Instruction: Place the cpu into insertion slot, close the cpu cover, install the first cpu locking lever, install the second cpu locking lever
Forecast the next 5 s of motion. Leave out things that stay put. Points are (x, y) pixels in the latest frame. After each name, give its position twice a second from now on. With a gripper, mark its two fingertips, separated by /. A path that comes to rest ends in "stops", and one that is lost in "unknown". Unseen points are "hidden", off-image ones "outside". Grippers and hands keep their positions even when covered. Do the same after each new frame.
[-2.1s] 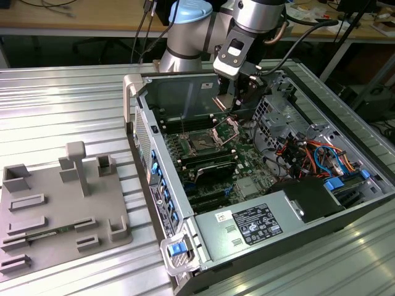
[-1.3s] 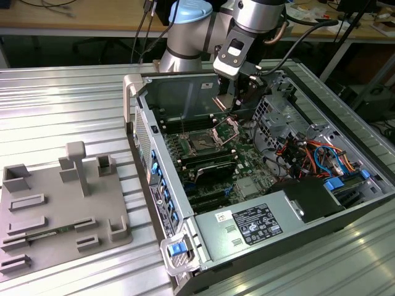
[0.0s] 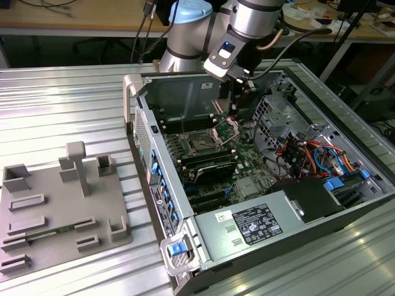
square silver cpu: (225, 105) (223, 106) (222, 107) (221, 108) (220, 109) (220, 110) (220, 110) (220, 110) (218, 112) (215, 115) (212, 118)
gripper: (232, 111)/(224, 97) (231, 112)/(223, 97) (230, 113)/(222, 98) (229, 113)/(221, 99) (229, 114)/(221, 100) (228, 115)/(220, 101) (228, 115)/(220, 101) (228, 115)/(220, 101) (228, 115)/(220, 101) (225, 119)/(217, 106) (220, 124)/(212, 110)

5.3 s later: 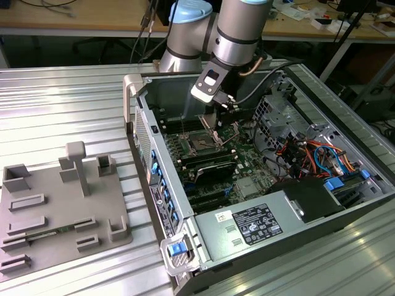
square silver cpu: (210, 120) (206, 124) (205, 126) (204, 126) (204, 128) (203, 129) (203, 131) stops
gripper: (218, 126)/(210, 112) (215, 128)/(207, 114) (213, 130)/(206, 117) (213, 130)/(206, 117) (213, 130)/(206, 117) (213, 131)/(206, 117) (212, 133)/(205, 120) (211, 136)/(204, 123) stops

